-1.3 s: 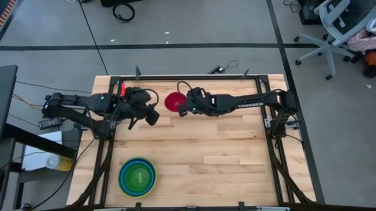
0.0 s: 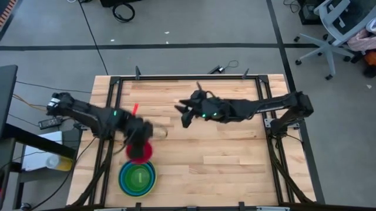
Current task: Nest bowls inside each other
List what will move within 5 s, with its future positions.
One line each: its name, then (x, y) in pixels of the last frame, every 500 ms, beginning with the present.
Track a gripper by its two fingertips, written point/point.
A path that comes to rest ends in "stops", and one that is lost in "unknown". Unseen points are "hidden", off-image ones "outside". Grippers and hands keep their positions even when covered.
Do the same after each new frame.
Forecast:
small red bowl: (139, 152) (138, 169) (138, 174) stops
robot's left gripper: (146, 140)/(146, 142) (141, 165)/(141, 169) (140, 152)/(141, 162) (164, 125)/(165, 130) (159, 125)/(159, 125) (150, 117)/(150, 117) (146, 121)/(146, 121) (148, 120)/(148, 120) (148, 119)/(148, 119) (143, 122)/(143, 122) (146, 124)/(146, 124)
robot's right gripper: (174, 106)/(178, 102) (183, 99)/(187, 95) (186, 106)/(191, 102) (185, 126)/(185, 126) (212, 122)/(212, 122) (228, 116)/(228, 116) (234, 123)/(234, 123) (234, 125)/(234, 125) stops

